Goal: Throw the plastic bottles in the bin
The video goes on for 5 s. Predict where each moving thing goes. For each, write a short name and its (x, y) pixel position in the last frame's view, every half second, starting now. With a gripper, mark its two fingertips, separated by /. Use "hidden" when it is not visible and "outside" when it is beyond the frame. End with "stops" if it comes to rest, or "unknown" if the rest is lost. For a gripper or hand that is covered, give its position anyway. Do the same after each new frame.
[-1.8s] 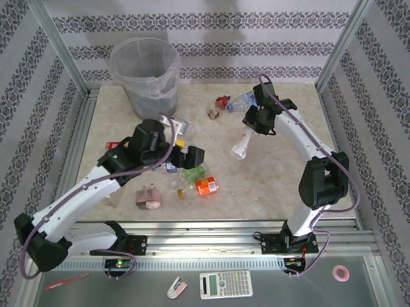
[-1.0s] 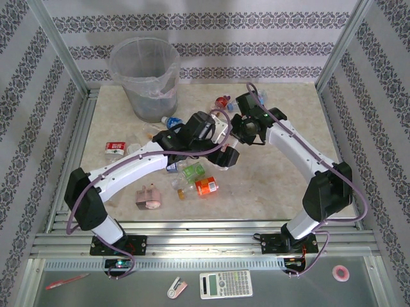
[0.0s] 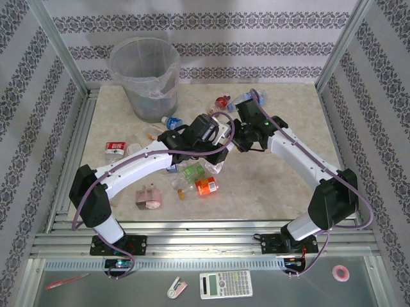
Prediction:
crushed white-label bottle with red cap: (224, 154) (226, 155) (211, 153) (173, 160) (135, 168) (128, 168) (130, 116) (143, 85) (153, 75) stops
robot's left gripper: (221, 151)/(225, 154) (222, 153)/(225, 155) (202, 156)/(206, 157) (160, 155)/(164, 154) (132, 165)/(136, 163) (128, 168)/(132, 165) (132, 138)/(135, 135) (126, 55)/(142, 38) (111, 54)/(132, 38) (118, 80)/(140, 73) (136, 103)/(159, 106)
robot's right gripper: (223, 134)/(232, 144) (225, 123)/(240, 139) (233, 113)/(249, 129) (233, 115)/(249, 129) (235, 116)/(251, 130) (238, 123)/(256, 136) (242, 125)/(259, 137) (243, 128)/(260, 141) (244, 130)/(261, 143) (251, 119)/(268, 134) (253, 103)/(267, 119)

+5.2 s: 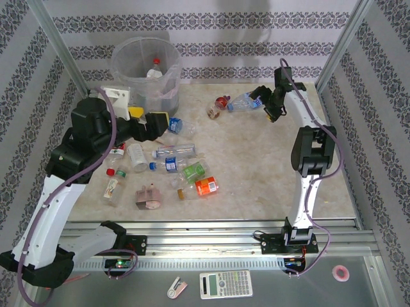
water bottle with light blue label: (248, 101) (248, 101) (247, 103) (246, 105) (237, 116) (227, 136) (224, 143) (225, 144) (227, 144) (230, 144) (236, 130)
robot's left gripper: (144, 110)/(167, 115) (157, 119)/(180, 125) (149, 122)/(174, 124) (147, 121)/(173, 124) (148, 124)/(174, 127) (149, 127)/(174, 130) (153, 129)/(177, 133) (153, 130)/(177, 135) (153, 130)/(177, 135) (166, 131)/(189, 137) (195, 132)/(216, 141)
robot's right gripper: (254, 100)/(267, 116) (255, 92)/(265, 109) (253, 98)/(263, 113) (253, 102)/(263, 114) (242, 112)/(255, 121) (233, 135)/(249, 141) (229, 131)/(247, 139) (226, 134)/(243, 143) (226, 136)/(239, 144) (229, 134)/(236, 139) (237, 113)/(243, 118)

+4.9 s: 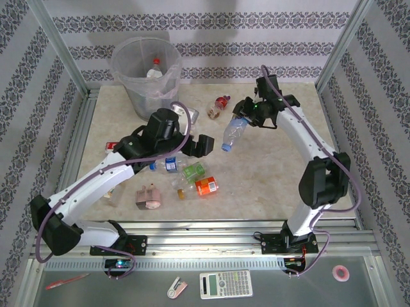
water bottle with light blue label: (235, 130) (238, 129) (232, 133) (228, 135) (226, 134) (216, 133) (181, 136) (150, 148) (137, 77) (153, 72) (158, 75)
robot's left gripper: (191, 133)/(212, 141) (214, 130)/(232, 139) (223, 135)/(239, 142) (226, 137)/(238, 142) (225, 136)/(235, 140) (209, 140)/(220, 144) (179, 143)/(191, 144) (144, 156)/(157, 152) (131, 96)/(143, 90) (127, 66)/(149, 55) (100, 71)/(125, 63)
robot's right gripper: (236, 113)/(242, 119) (239, 108)/(245, 114) (231, 115)/(237, 120) (226, 116)/(232, 121) (221, 113)/(234, 123) (231, 101)/(247, 115) (241, 101)/(257, 115) (240, 103)/(256, 117) (239, 105)/(255, 118) (232, 124)/(248, 137) (229, 119)/(246, 131)

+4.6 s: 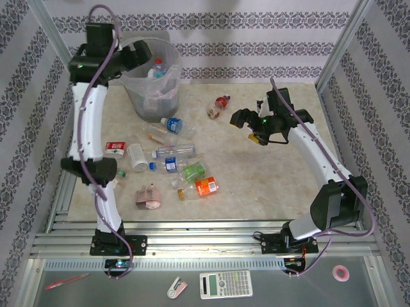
cola bottle with red label: (218, 107) (218, 107) (218, 107) (218, 107) (218, 107) (221, 108) (224, 114) (230, 127) (235, 119) (234, 116) (225, 123)
robot's left gripper: (122, 64)/(144, 53) (104, 82)/(129, 75) (107, 116)/(132, 112) (112, 124)/(136, 121) (111, 126)/(135, 122) (112, 130)/(136, 124) (116, 135)/(138, 129) (139, 136)/(159, 131) (177, 127)/(196, 124) (201, 118)/(219, 113) (208, 112)/(225, 108)
robot's right gripper: (232, 124)/(248, 137) (228, 117)/(245, 129) (223, 107)/(239, 119) (217, 103)/(232, 115) (212, 103)/(226, 116) (211, 106)/(222, 117) (214, 113)/(224, 121) (221, 131)/(232, 138) (228, 125)/(240, 131) (225, 128)/(237, 132) (217, 136)/(228, 138)

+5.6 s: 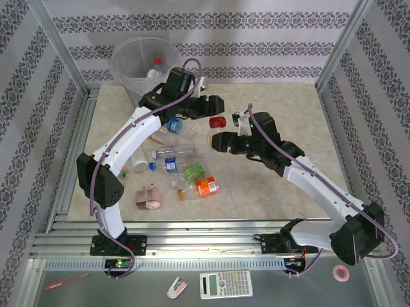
water bottle with light blue label: (158, 75) (158, 75) (158, 75) (158, 75) (158, 75) (158, 75) (158, 75) (158, 77) (161, 84) stops
cola bottle with red label: (217, 127) (215, 129) (210, 134) (197, 144) (176, 157) (154, 168) (137, 154) (126, 69) hidden hidden hidden
robot's left gripper: (211, 112)/(224, 109) (215, 112)/(221, 111) (212, 115)/(217, 114) (199, 123)/(205, 123) (168, 140)/(175, 138) (144, 154)/(150, 151) (127, 159)/(134, 155) (102, 44)/(115, 30) (97, 49)/(114, 30) (89, 56)/(112, 43) (106, 79)/(130, 75)
robot's right gripper: (211, 141)/(222, 141) (210, 143)/(221, 144) (208, 146)/(220, 145) (209, 138)/(225, 137) (214, 131)/(230, 132) (211, 129)/(227, 130) (213, 130)/(228, 131) (216, 130)/(231, 131) (217, 135)/(233, 137) (213, 138)/(229, 143) (216, 158)/(232, 170)

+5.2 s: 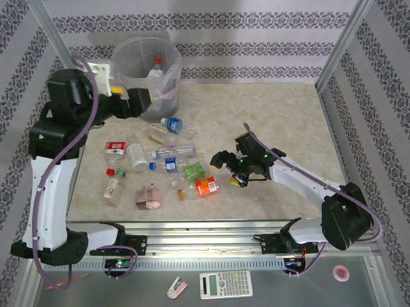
bottle with orange label: (199, 188) (199, 189) (199, 190) (198, 193) (197, 196) (196, 200) (196, 199) (196, 198) (201, 184) (207, 169) (212, 154)
robot's left gripper: (123, 91)/(148, 93) (138, 115)/(161, 121) (140, 122)/(162, 129) (146, 130)/(167, 137) (154, 136)/(174, 145) (154, 137)/(174, 145) (154, 136)/(174, 144) (150, 135)/(171, 143) (151, 135)/(172, 143) (158, 133)/(178, 139) (177, 128)/(190, 127)
robot's right gripper: (213, 166)/(229, 180) (209, 177)/(226, 192) (205, 178)/(220, 194) (209, 182)/(220, 194) (215, 181)/(223, 190) (213, 176)/(230, 188) (196, 206)/(214, 196) (201, 209)/(215, 195) (202, 208)/(210, 200) (203, 200)/(211, 192) (211, 168)/(221, 162)

